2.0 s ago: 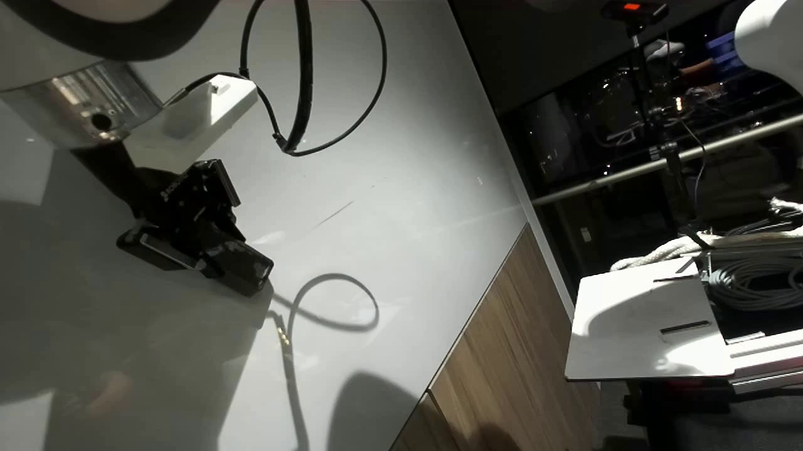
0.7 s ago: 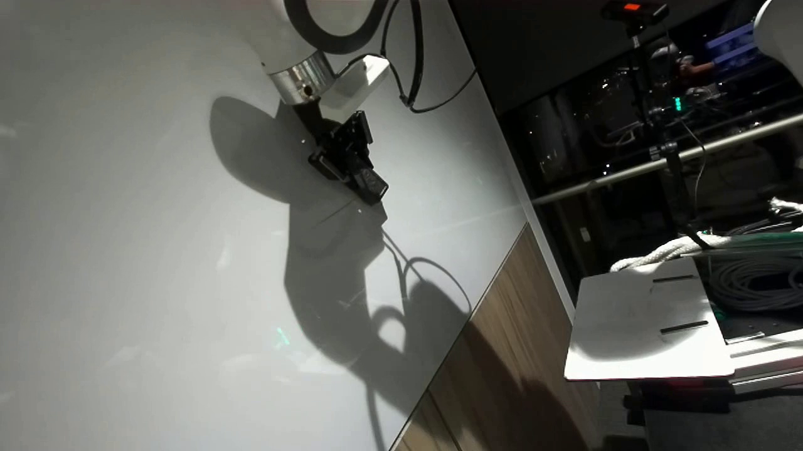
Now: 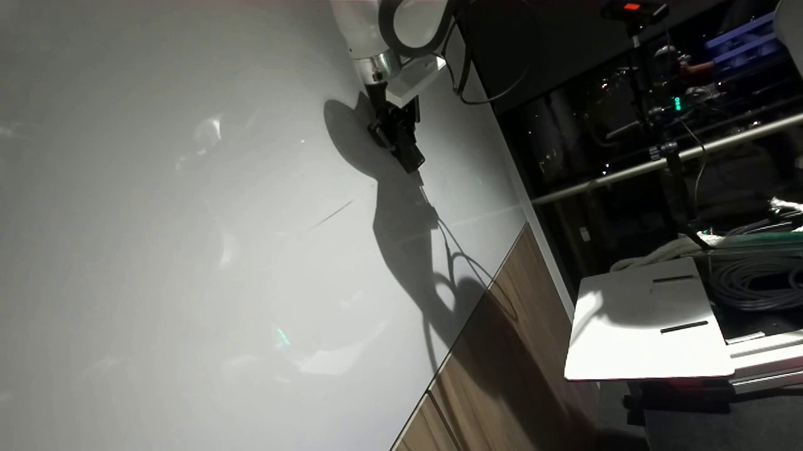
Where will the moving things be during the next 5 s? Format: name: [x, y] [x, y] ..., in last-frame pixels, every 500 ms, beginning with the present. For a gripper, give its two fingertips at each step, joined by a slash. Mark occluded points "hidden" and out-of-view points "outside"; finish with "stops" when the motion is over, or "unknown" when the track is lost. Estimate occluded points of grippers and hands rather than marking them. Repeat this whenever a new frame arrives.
black whiteboard eraser: [405, 149] [396, 160] [378, 161] [338, 181] [307, 231] [311, 238] [357, 194] [405, 191] [490, 226] [581, 262] [606, 289]
gripper: [410, 144]/[397, 156] [401, 154]/[389, 167] [385, 154]/[374, 168] [344, 170]/[332, 186] [314, 219]/[299, 240] [312, 228]/[298, 250] [360, 186]/[349, 204] [409, 175]/[399, 190] [486, 224]/[478, 241] [591, 254]/[585, 274] [608, 283]/[608, 302]

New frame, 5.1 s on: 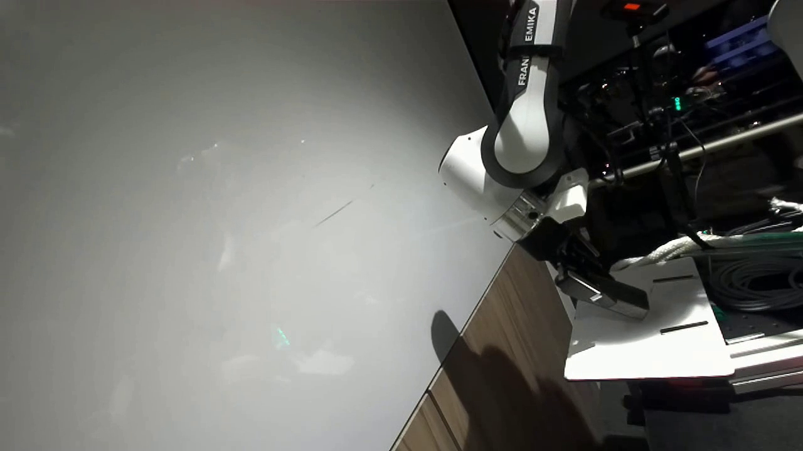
black whiteboard eraser: [612, 296] [602, 292] [587, 287] [593, 286] [595, 289] [596, 298] [593, 305] stops
gripper: [611, 285]/[613, 304] [600, 282]/[603, 300] [588, 278]/[590, 295] [597, 277]/[596, 295] [600, 281]/[598, 299] [601, 286]/[600, 305] [606, 285]/[606, 315] [611, 288]/[612, 323] [613, 285]/[615, 321] [620, 281]/[624, 316] [605, 276]/[616, 314]

